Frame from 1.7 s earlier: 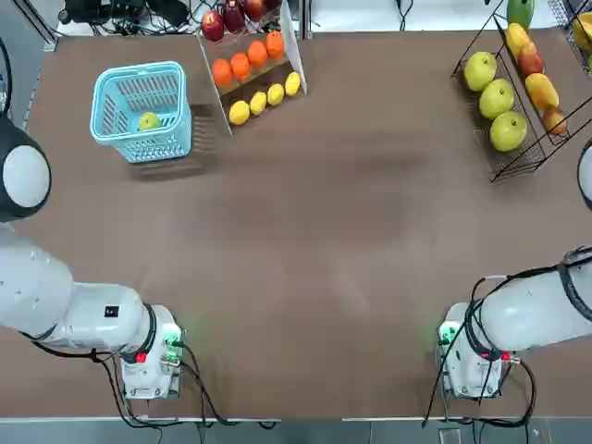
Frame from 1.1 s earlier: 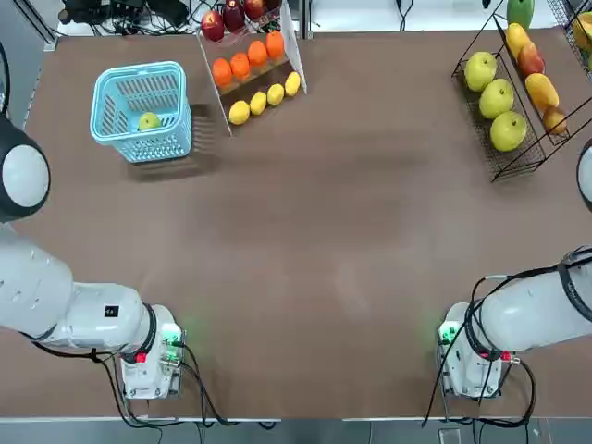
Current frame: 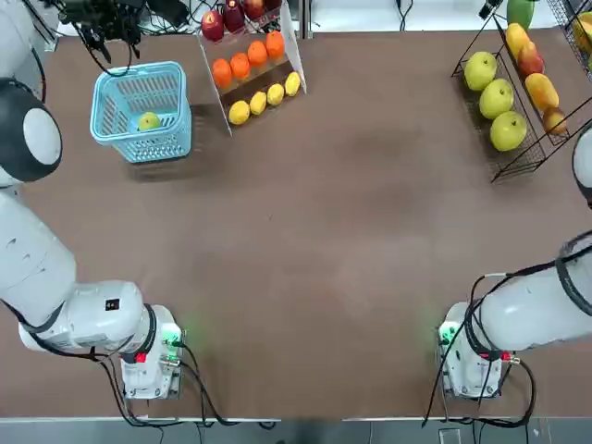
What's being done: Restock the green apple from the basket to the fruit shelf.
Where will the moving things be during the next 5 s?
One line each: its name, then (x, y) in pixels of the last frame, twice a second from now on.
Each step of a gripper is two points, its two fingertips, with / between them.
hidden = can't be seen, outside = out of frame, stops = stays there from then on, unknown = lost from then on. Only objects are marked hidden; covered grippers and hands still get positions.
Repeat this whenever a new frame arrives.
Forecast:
left gripper: (110, 62)/(138, 57) (116, 83)/(143, 77) (122, 104)/(148, 96) (128, 117)/(152, 109) (132, 119)/(157, 112) (137, 121)/(160, 114) stops
right gripper: (481, 18)/(476, 0) (462, 25)/(457, 5) (443, 33)/(437, 9) (430, 41)/(423, 15) (426, 49)/(417, 22) (423, 57)/(412, 29) (419, 60)/(408, 32) (414, 61)/(403, 32) (408, 63)/(397, 33) (401, 64)/(391, 34) (398, 62)/(389, 31)

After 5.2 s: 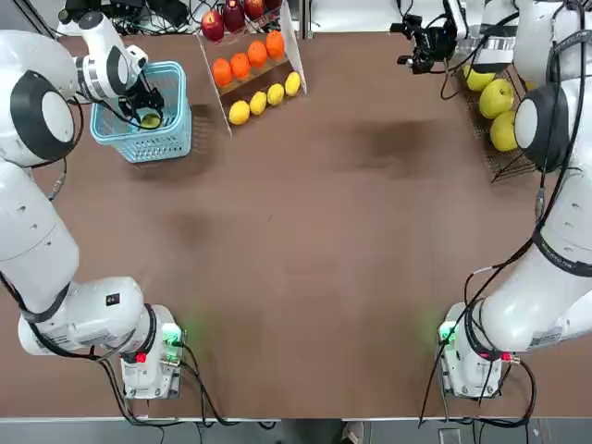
green apple: (150, 123) (151, 123) (151, 122) (150, 114) (133, 86) (148, 53) (195, 26) (267, 35) (308, 30) (330, 42) (348, 59)
left gripper: (140, 122)/(162, 116) (140, 125)/(163, 119) (141, 123)/(162, 118) (139, 112)/(159, 107) (120, 82)/(143, 78) (133, 54)/(153, 40) (182, 33)/(193, 15) (253, 44)/(266, 21) (292, 41)/(310, 12) (315, 53)/(333, 23) (334, 70)/(353, 41)
right gripper: (398, 61)/(390, 29) (393, 66)/(386, 34) (387, 69)/(382, 38) (387, 68)/(382, 38) (387, 68)/(382, 38) (387, 68)/(382, 38) (388, 68)/(383, 37) (388, 68)/(383, 37) (385, 74)/(379, 44) (377, 81)/(372, 49) (369, 87)/(366, 52)

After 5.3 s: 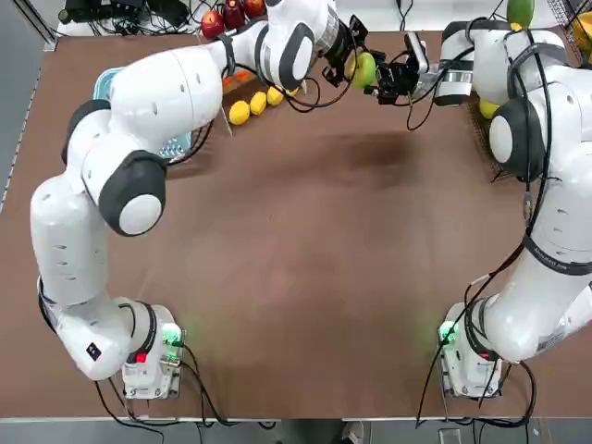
green apple: (360, 69) (361, 71) (361, 72) (363, 72) (383, 51) (402, 35) (409, 23) (414, 13) (422, 8) (430, 4) (436, 1)
left gripper: (346, 80)/(365, 52) (346, 82)/(366, 53) (339, 80)/(366, 45) (334, 69)/(361, 30) (261, 39)/(280, 14) (185, 24)/(199, 6) (150, 24)/(163, 6) (129, 26)/(143, 7) stops
right gripper: (364, 91)/(363, 55) (364, 91)/(364, 55) (362, 92)/(364, 57) (364, 91)/(368, 56) (385, 69)/(387, 36) (404, 53)/(407, 20) (412, 39)/(411, 9) (417, 28)/(412, 0) (425, 22)/(420, 0) (434, 13)/(428, 0) (440, 4)/(433, 0)

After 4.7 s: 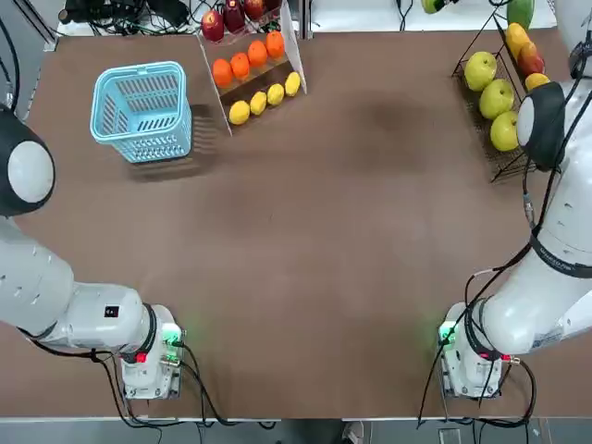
green apple: (433, 2) (438, 1) (449, 2) (462, 2) (481, 1) (505, 0) hidden hidden hidden hidden hidden
right gripper: (437, 8)/(430, 0) (442, 2)/(436, 0) (451, 8)/(445, 0) (465, 12)/(458, 0) (485, 8)/(476, 0) outside outside outside outside outside outside

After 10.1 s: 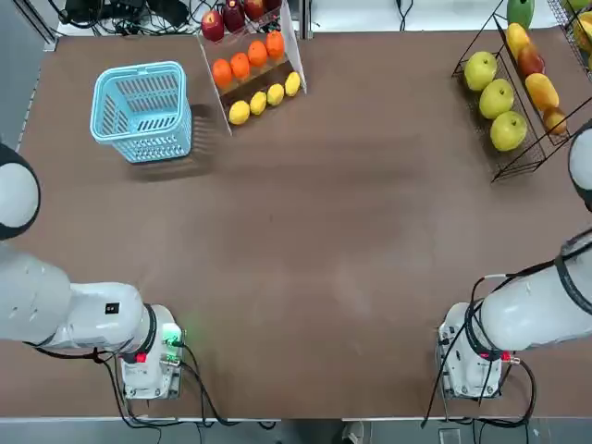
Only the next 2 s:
right gripper: (523, 3)/(491, 0) (516, 10)/(481, 9) (513, 12)/(478, 11) outside (532, 3)/(500, 2)

